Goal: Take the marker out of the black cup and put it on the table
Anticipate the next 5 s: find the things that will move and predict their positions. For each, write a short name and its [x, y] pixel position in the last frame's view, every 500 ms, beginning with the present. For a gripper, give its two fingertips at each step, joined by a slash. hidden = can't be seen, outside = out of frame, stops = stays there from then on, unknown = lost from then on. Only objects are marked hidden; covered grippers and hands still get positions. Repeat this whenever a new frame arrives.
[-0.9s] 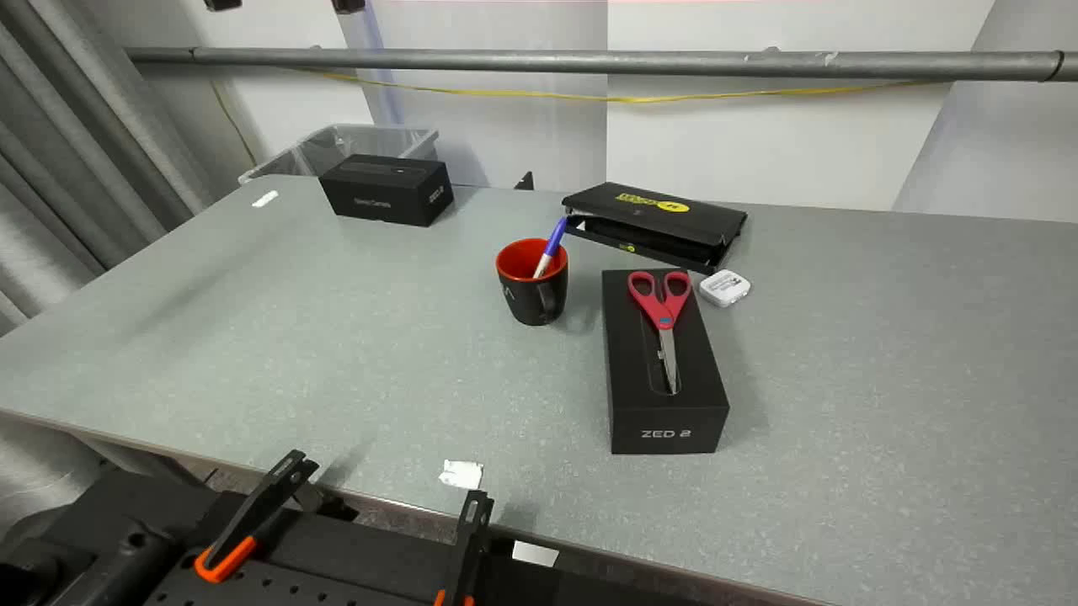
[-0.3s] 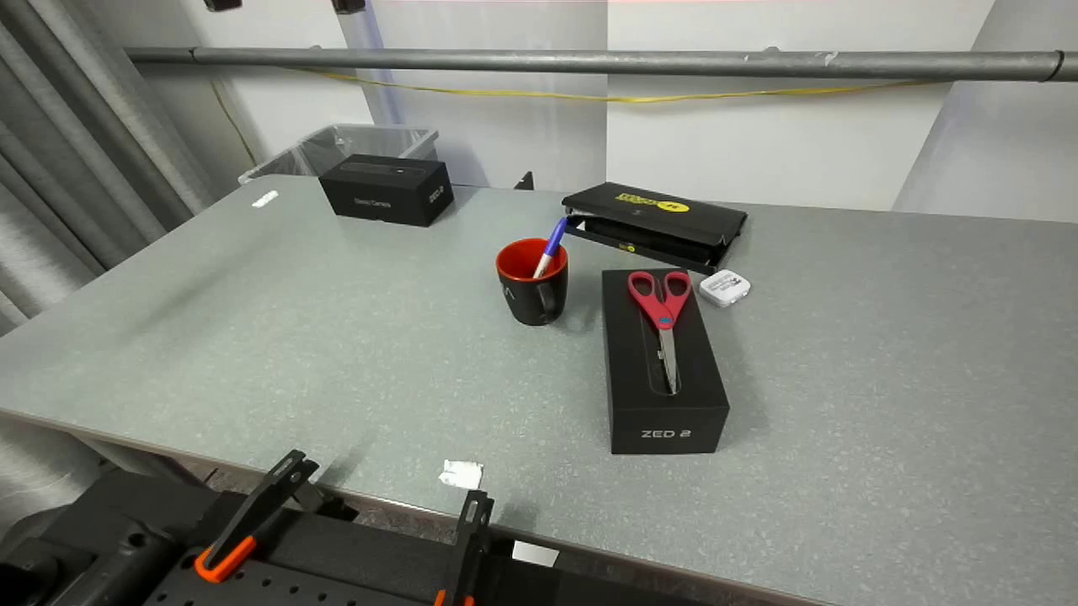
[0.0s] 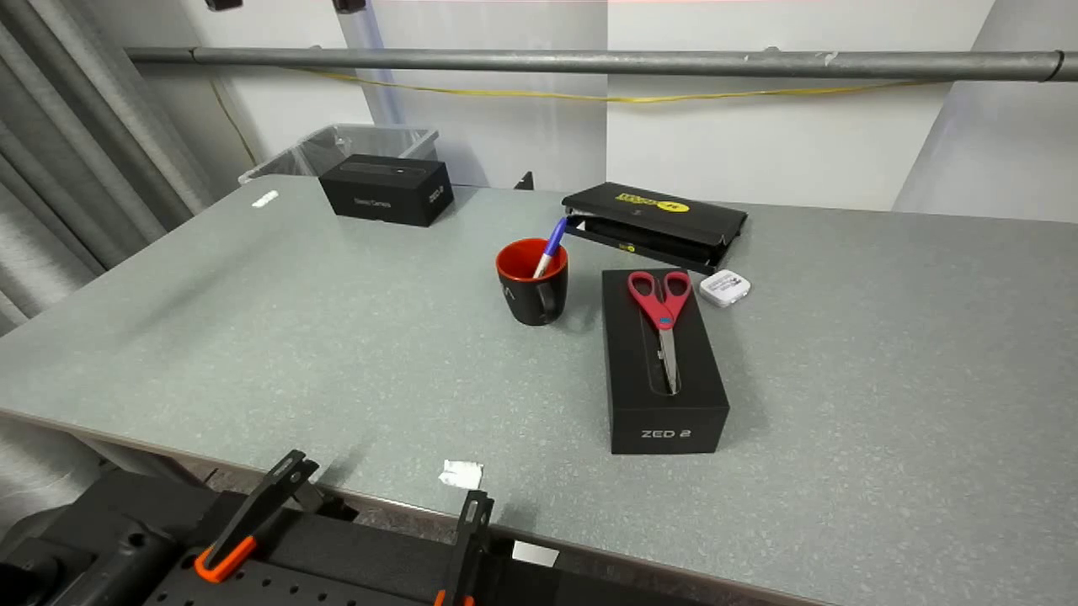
white marker with blue cap: [544, 261] [544, 261] [544, 261] [544, 261] [544, 261] [544, 261] [544, 261] [544, 261] [533, 246] [517, 223] [500, 200]
gripper: [352, 5]/[238, 7] [455, 59]/[363, 56] [535, 118]/[454, 111] [540, 130]/[462, 121] [579, 188]/[516, 176] [599, 212]/[541, 199] [597, 217]/[539, 204] [581, 241]/[527, 230] [571, 243]/[550, 239] [566, 221]/[556, 219] [511, 153]/[500, 152]

